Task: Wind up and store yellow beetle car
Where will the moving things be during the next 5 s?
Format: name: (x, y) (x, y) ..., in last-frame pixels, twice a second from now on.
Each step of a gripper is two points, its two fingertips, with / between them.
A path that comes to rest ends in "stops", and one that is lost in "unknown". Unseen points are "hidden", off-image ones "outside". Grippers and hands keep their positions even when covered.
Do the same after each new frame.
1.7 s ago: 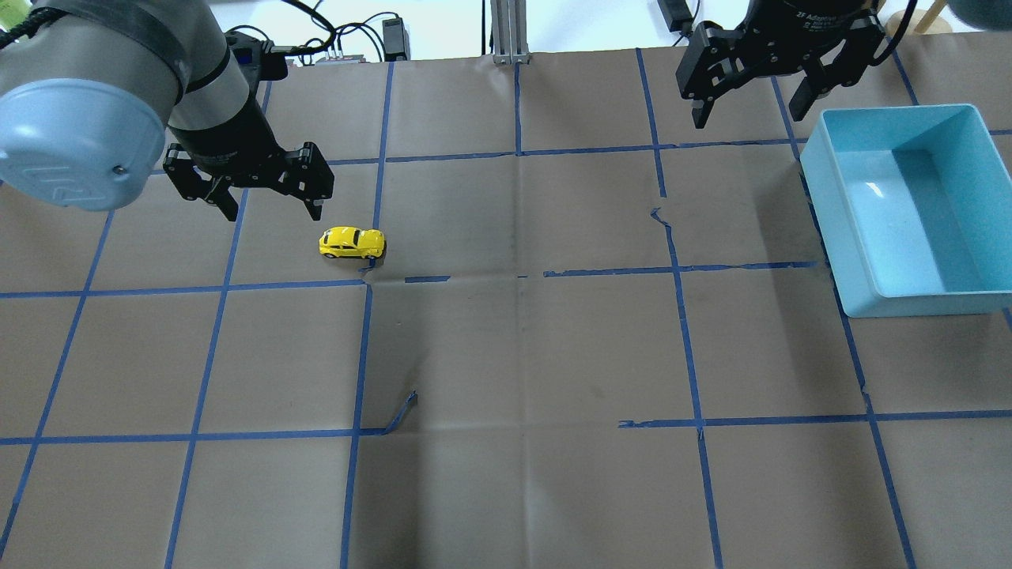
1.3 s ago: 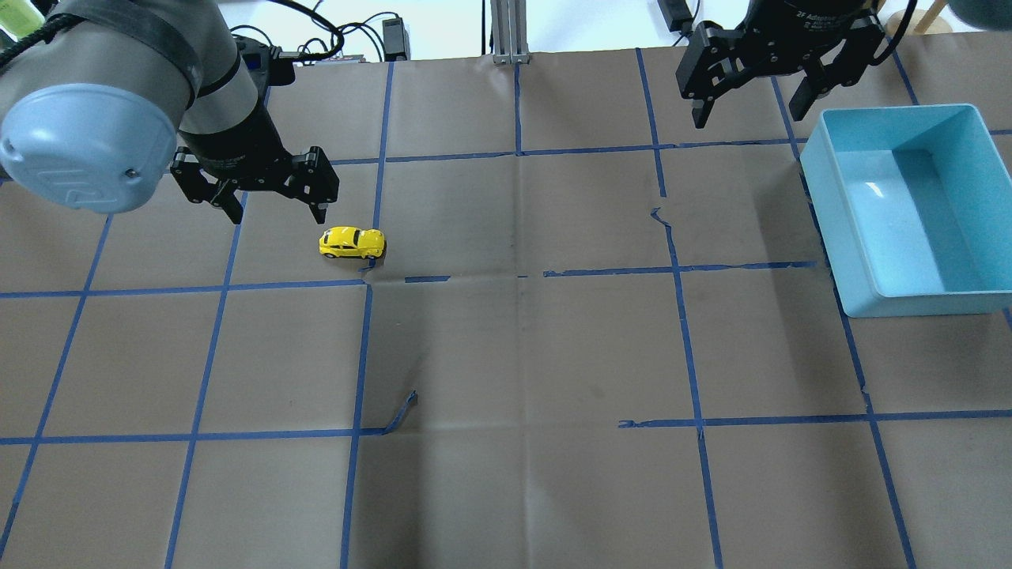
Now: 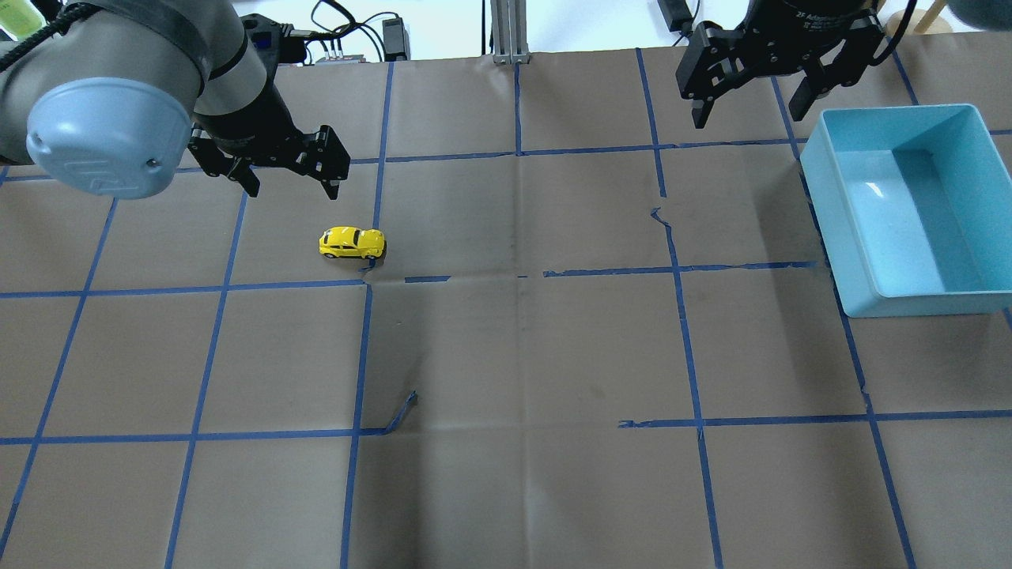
robot's left gripper: (260, 191)/(332, 192) (290, 188)/(346, 215) (319, 190)/(343, 241) (332, 198)/(336, 256) (340, 208)/(340, 265) (342, 210)/(335, 266) (328, 208)/(318, 259) (332, 204)/(324, 253) (340, 204)/(333, 251) (347, 212)/(341, 257) (349, 216)/(343, 259)

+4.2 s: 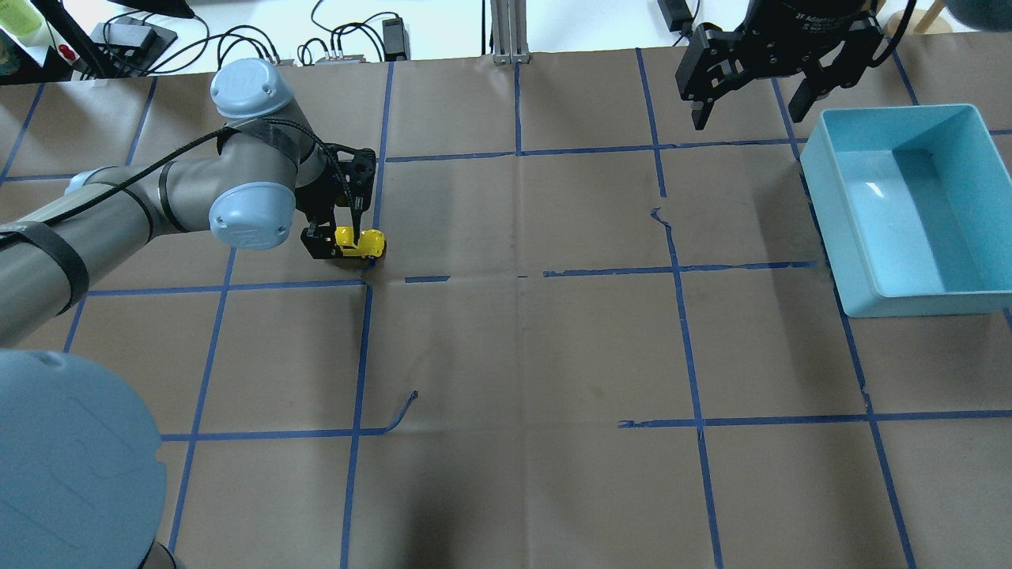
yellow toy beetle car: (351, 243) (351, 243) (351, 243) (351, 243) (350, 243) (345, 238) (339, 234) (344, 232) (358, 230) (371, 228) (378, 231)
robot's left gripper: (343, 207)/(336, 253) (349, 213)/(343, 258) (346, 219)/(340, 259) (336, 228)/(332, 252) (336, 229)/(332, 250) (328, 226)/(324, 247) (322, 220)/(318, 241) (328, 222)/(325, 243) (341, 220)/(338, 241) (352, 215)/(350, 236) (364, 217)/(362, 238)

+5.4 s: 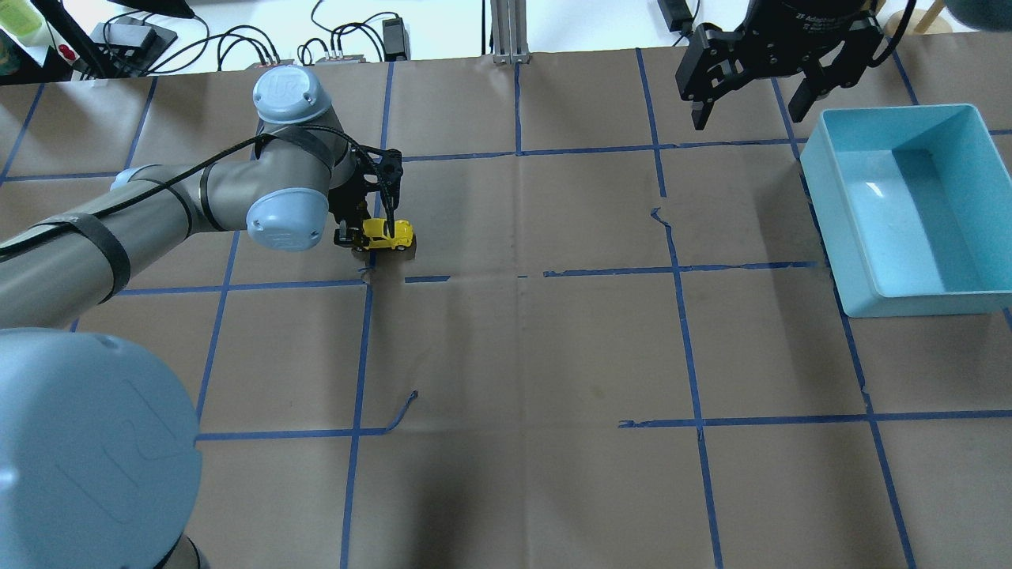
yellow toy beetle car: (381, 234) (376, 237) (369, 237) (358, 237) (347, 237) (338, 238) (328, 239) (313, 240) (302, 240) (303, 240) (409, 237)
robot's left gripper: (363, 221)/(361, 242) (358, 225)/(357, 246) (353, 226)/(351, 247) (343, 225)/(341, 246) (331, 225)/(329, 246) (323, 227)/(321, 247) (313, 228)/(309, 248) (298, 229)/(294, 250) (285, 230)/(282, 250) (284, 229)/(281, 250) (281, 219)/(278, 244)

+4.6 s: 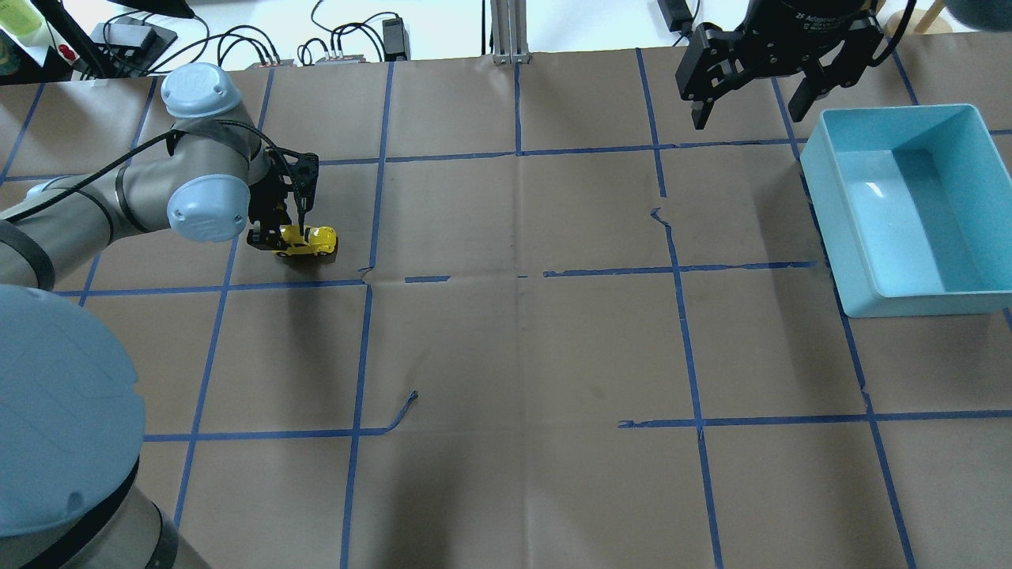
yellow toy beetle car: (304, 240) (451, 236) (613, 228) (772, 218) stops
robot's left gripper: (284, 226)/(280, 248) (281, 218)/(277, 243) (280, 215)/(276, 241) (278, 209)/(274, 237) (274, 203)/(270, 232) (255, 183)/(251, 216) (229, 171)/(232, 207) (224, 160)/(261, 190) (203, 144)/(265, 152) (191, 162)/(265, 153) (199, 175)/(275, 158)
robot's right gripper: (701, 122)/(789, 116) (701, 122)/(789, 115) (701, 122)/(789, 116) (701, 124)/(790, 117) (699, 135)/(781, 120) (739, 151)/(794, 115) (795, 163)/(812, 120) (794, 185)/(795, 139) (789, 211)/(773, 165) (792, 227)/(772, 186) (790, 230)/(770, 189)

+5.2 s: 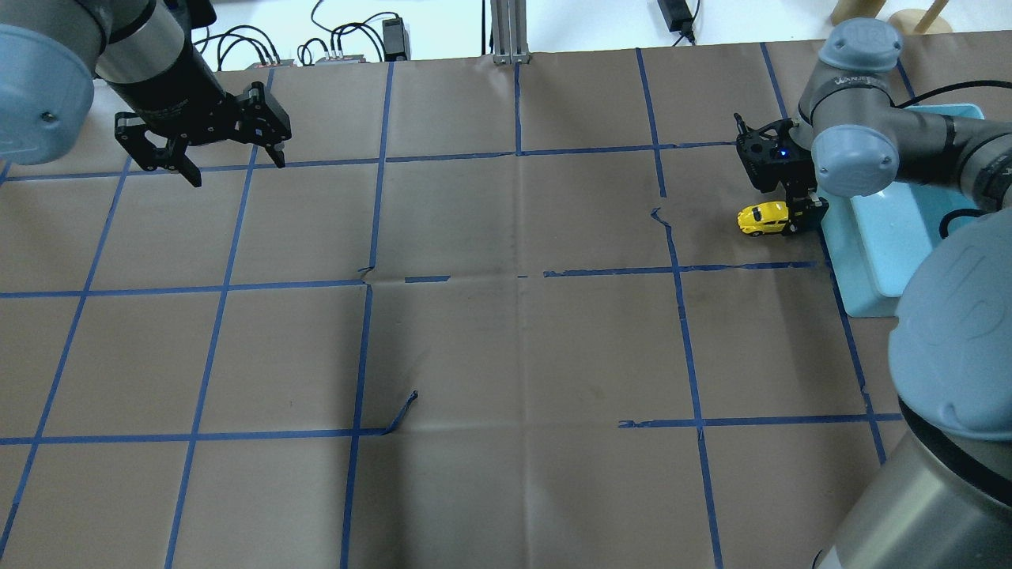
yellow toy beetle car: (772, 218) (776, 203) (781, 188) (805, 175) (860, 167) (914, 177) (943, 205) (924, 225) (913, 238) stops
robot's left gripper: (203, 180)/(279, 162) (208, 185)/(283, 167) (204, 182)/(279, 163) (195, 178)/(273, 160) (193, 179)/(271, 161) (196, 184)/(274, 167) (191, 188)/(270, 170) (187, 186)/(267, 168) (185, 189)/(266, 170) (195, 195)/(274, 176) (215, 194)/(294, 176)
robot's right gripper: (788, 231)/(769, 192) (780, 225)/(771, 205) (782, 207)/(775, 185) (802, 180)/(801, 155) (848, 171)/(865, 150) (912, 174)/(942, 166) (933, 204)/(963, 204) (912, 225)/(940, 224) (907, 226)/(946, 225) (911, 194)/(976, 191) (862, 159)/(943, 159)

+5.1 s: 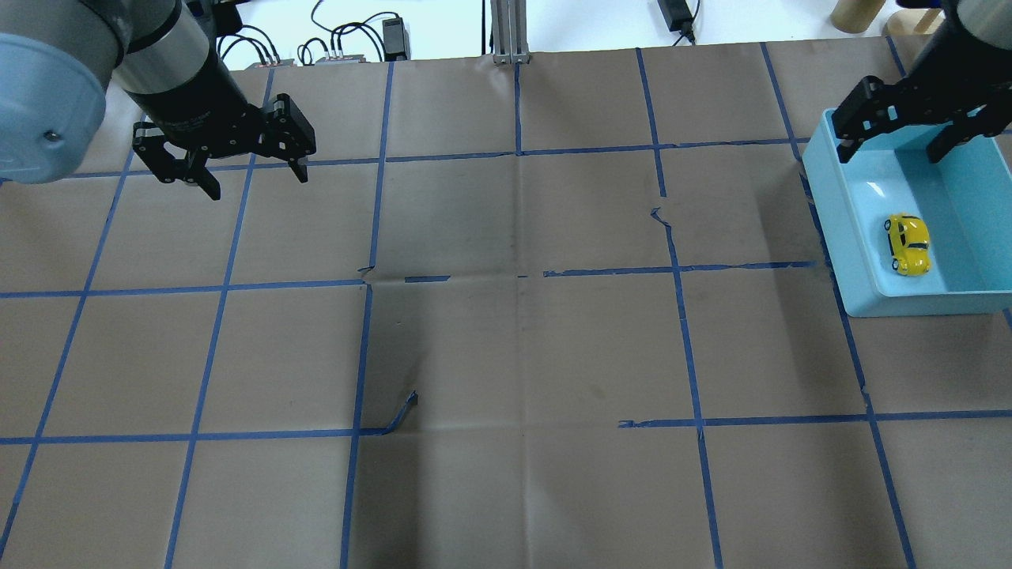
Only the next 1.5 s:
robot's left gripper: (222, 193)/(300, 176) (241, 196)/(321, 181) (245, 201)/(325, 191) (246, 200)/(326, 193)
robot's right gripper: (845, 156)/(928, 156) (720, 156)/(804, 155) (673, 159)/(758, 161) (675, 159)/(762, 162)

